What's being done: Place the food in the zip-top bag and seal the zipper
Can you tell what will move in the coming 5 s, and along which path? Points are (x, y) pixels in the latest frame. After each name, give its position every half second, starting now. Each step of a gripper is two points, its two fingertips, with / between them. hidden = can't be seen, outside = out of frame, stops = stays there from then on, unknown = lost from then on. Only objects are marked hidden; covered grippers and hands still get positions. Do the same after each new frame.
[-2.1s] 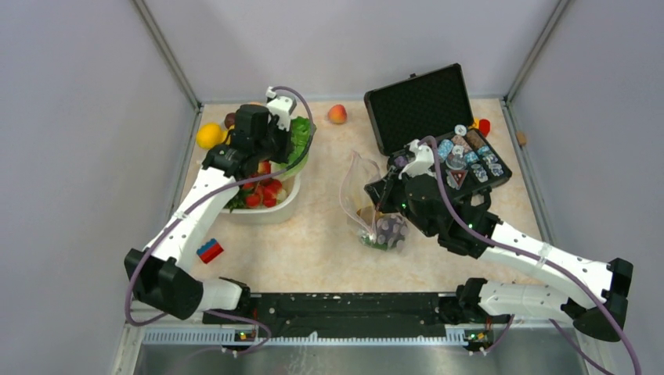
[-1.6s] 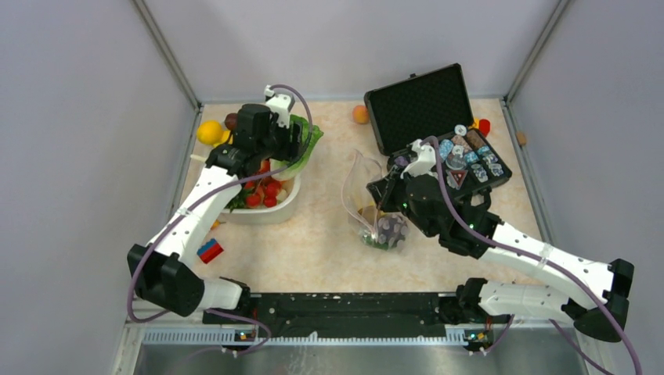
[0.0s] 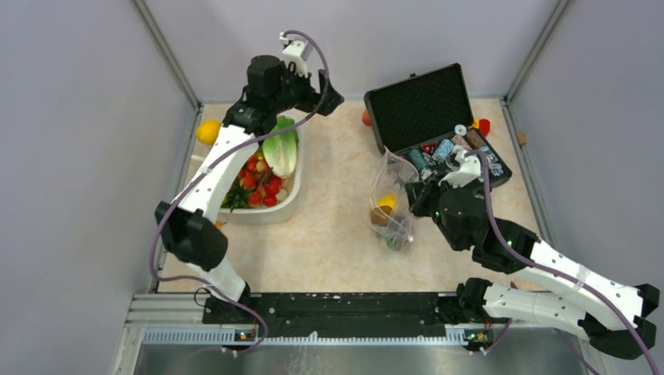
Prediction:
robot's left gripper: (317, 91)/(342, 98) (335, 112)/(356, 114) (343, 119)/(364, 124) (350, 111)/(371, 116) (362, 108)/(381, 110) (363, 112)/(378, 107) (360, 113)/(375, 103) (363, 118)/(375, 107) (364, 120)/(375, 108) (367, 120)/(376, 110) (363, 119)/(376, 114)

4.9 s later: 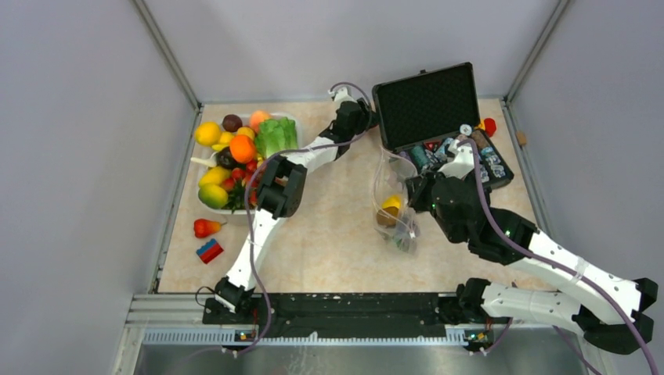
orange-red peach: (371, 118) (373, 108) (337, 107) (350, 172) (356, 185) (362, 199) (367, 208) (369, 208) (372, 210) (375, 213) (378, 215)
clear zip-top bag: (397, 201) (397, 201) (387, 202) (378, 203) (378, 203) (377, 204) (378, 205) (383, 206) (386, 207) (389, 208) (391, 209)
robot's left gripper: (364, 121)/(376, 115) (363, 109)/(378, 106) (329, 107)/(346, 109) (343, 169)/(353, 179) (348, 182)/(361, 190) (338, 179)/(359, 193) (243, 185)/(271, 176) (195, 185)/(227, 165) (142, 196)/(159, 164) (175, 237)/(178, 206) (188, 246)/(189, 218)
robot's right gripper: (408, 178)/(408, 178) (408, 179)/(408, 179) (386, 176)/(386, 176) (374, 177)/(374, 177) (370, 179)/(370, 179) (370, 180)/(370, 180) (378, 183)/(378, 183) (384, 184)/(384, 184) (387, 185)/(387, 185) (395, 186)/(395, 186) (396, 187)/(396, 187)

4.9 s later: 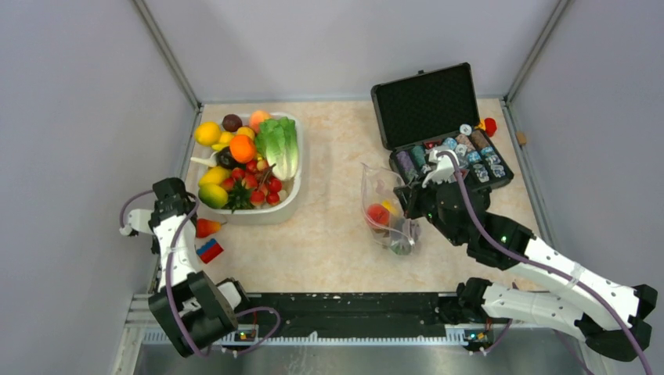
red-orange pear: (207, 227) (207, 227) (207, 227) (200, 219) (177, 196) (179, 161) (247, 162) (334, 176) (358, 181) (363, 187) (370, 199)
clear zip-top bag: (391, 209) (391, 209) (390, 209) (390, 209) (390, 209) (389, 208) (386, 209) (382, 209) (381, 209) (380, 207) (378, 204)
robot's left gripper: (186, 246)/(186, 217) (193, 236)/(195, 211) (199, 238)/(201, 216) (194, 229)/(196, 213) (158, 202)/(163, 183) (157, 167)/(167, 150) (240, 130)/(253, 127) (345, 164)/(356, 169) (352, 181)/(364, 186) (348, 171)/(367, 180) (312, 149)/(341, 160)
robot's right gripper: (396, 187)/(396, 187) (394, 187)/(394, 187) (393, 187)/(393, 187) (393, 187)/(393, 187) (391, 187)/(391, 187) (391, 186)/(391, 186) (383, 187)/(383, 187) (377, 187)/(377, 187) (376, 184)/(376, 184) (375, 181)/(375, 181) (377, 175)/(377, 175)

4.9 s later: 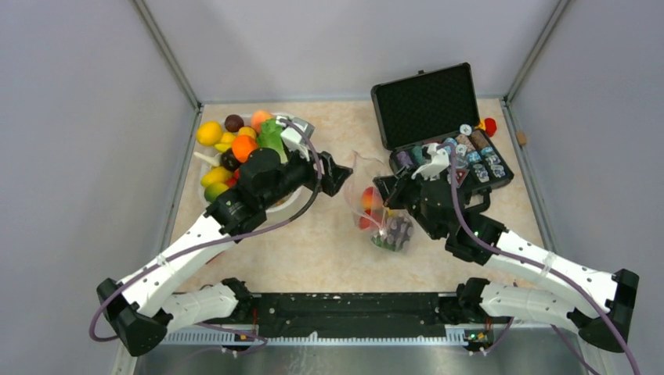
green lettuce head: (280, 146) (280, 146) (280, 146) (280, 146) (282, 141) (286, 131) (304, 144) (319, 148) (332, 148) (343, 154) (346, 160)
robot's left gripper: (324, 155)/(350, 168) (256, 125)/(289, 124) (262, 133)/(293, 133) (274, 138)/(291, 137) (280, 131)/(284, 131) (280, 117)/(284, 116) (282, 117)/(286, 117) (320, 145)/(323, 145) (331, 143)/(334, 144) (337, 148)/(340, 149) (337, 156)/(341, 157)
robot's right gripper: (376, 177)/(376, 177) (378, 175)/(378, 175) (378, 177)/(378, 177) (378, 177)/(378, 177) (378, 178)/(378, 178) (378, 178)/(378, 178) (373, 178)/(373, 178) (366, 171)/(366, 171) (364, 169)/(364, 169) (370, 168)/(370, 168) (375, 168)/(375, 168)

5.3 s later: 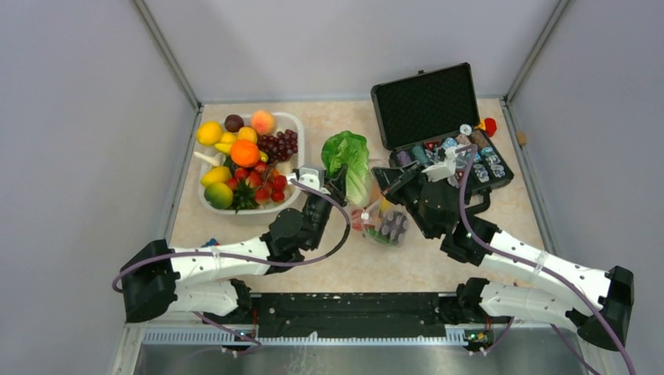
orange-red peach: (360, 220) (362, 220) (362, 221) (362, 221) (368, 223) (373, 228) (376, 235) (385, 239) (392, 242) stops
red-orange pear: (371, 201) (373, 203) (373, 204) (373, 205) (379, 207) hidden hidden hidden (385, 215) stops
green lettuce head: (348, 166) (353, 164) (353, 161) (354, 158) (364, 166) (370, 178) (377, 188) (391, 196) (402, 202) stops
clear zip-top bag: (378, 204) (379, 205) (379, 205) (380, 206) (386, 208) (392, 211) (395, 216) (400, 220) (404, 223) stops
robot's left gripper: (341, 164)/(345, 164) (349, 164)/(354, 165) (350, 168)/(354, 169) (348, 155)/(353, 156) (358, 164)/(363, 165) (363, 177)/(367, 179) (364, 184)/(384, 199) (376, 192)/(394, 217) (351, 177)/(366, 196) (361, 216)/(372, 225) (376, 227)/(384, 235)
robot's right gripper: (375, 167)/(375, 167) (373, 165)/(373, 165) (379, 168)/(379, 168) (377, 179)/(377, 179) (386, 175)/(386, 175) (394, 178)/(394, 178) (399, 184)/(399, 184) (421, 194)/(421, 194) (429, 196)/(429, 196) stops

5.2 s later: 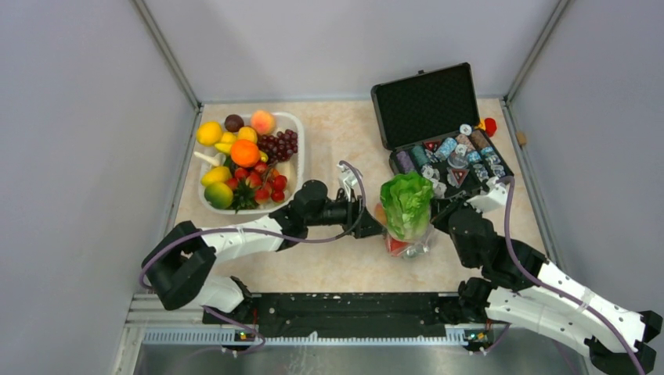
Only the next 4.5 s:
orange-red peach: (396, 244) (398, 245) (400, 246) (400, 247) (393, 240) (400, 241) (404, 242) (408, 243) (410, 247) (426, 251)
red-orange pear: (384, 214) hidden hidden hidden (390, 219) hidden hidden (395, 224) (392, 220) (400, 229)
green lettuce head: (407, 205) (405, 205) (404, 205) (403, 206) (402, 195) (394, 199) (395, 199) (401, 199) (413, 200) (423, 207)
clear zip-top bag: (406, 225) (407, 225) (408, 226) (409, 227) (406, 222) (409, 222) (410, 223) (413, 225) (415, 227) (420, 232)
robot's left gripper: (378, 224)/(386, 230) (382, 220)/(390, 224) (388, 221)/(395, 224) (392, 225)/(392, 225) (385, 204)/(385, 204) (374, 179)/(374, 179) (345, 176)/(364, 187) (351, 213)/(363, 218) (392, 197)/(403, 204) (406, 208)/(415, 215)
robot's right gripper: (433, 198)/(433, 198) (431, 197)/(431, 197) (429, 197)/(429, 197) (429, 197)/(429, 197) (421, 190)/(421, 190) (415, 183)/(415, 183) (425, 184)/(425, 184) (429, 186)/(429, 186) (431, 193)/(431, 193) (434, 197)/(445, 201)

